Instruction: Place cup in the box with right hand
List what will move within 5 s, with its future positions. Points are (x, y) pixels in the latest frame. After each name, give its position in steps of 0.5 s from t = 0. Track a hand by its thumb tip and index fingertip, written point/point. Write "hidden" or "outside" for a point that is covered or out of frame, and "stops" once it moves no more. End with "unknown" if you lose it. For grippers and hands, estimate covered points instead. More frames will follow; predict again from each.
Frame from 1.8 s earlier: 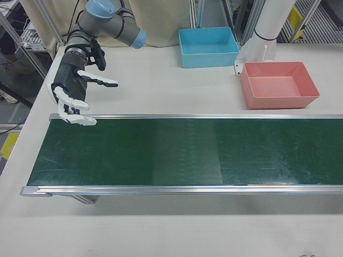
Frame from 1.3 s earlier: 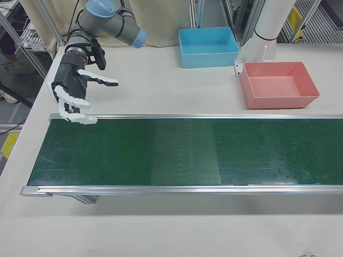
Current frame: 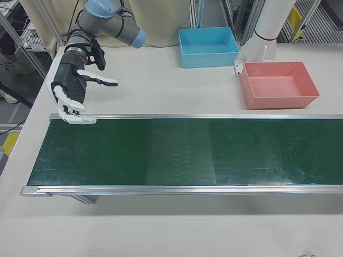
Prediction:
five-fingered robot hand: (117, 84)/(86, 109) (118, 83)/(87, 108) (118, 83)/(88, 106) (118, 83)/(90, 105) (118, 83)/(91, 104) (118, 83)/(91, 104) (118, 83)/(91, 106) (118, 83)/(90, 106) (118, 83)/(91, 105) stops

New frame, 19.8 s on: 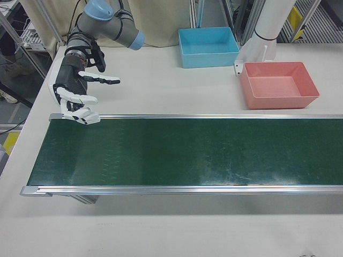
five-fingered robot hand: (120, 81)/(97, 101) (120, 81)/(97, 101) (120, 81)/(97, 101) (120, 81)/(98, 100) (120, 82)/(98, 100) (120, 83)/(99, 98) (118, 79)/(97, 99) (115, 66)/(92, 105) (112, 58)/(91, 107) (112, 59)/(94, 106) (114, 62)/(95, 106)

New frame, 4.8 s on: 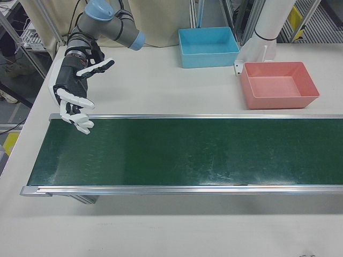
five-fingered robot hand: (114, 61)/(94, 106) (114, 63)/(95, 105) (115, 65)/(96, 104) (116, 67)/(96, 103) (117, 72)/(96, 103) (118, 76)/(96, 102) (120, 80)/(96, 102) stops

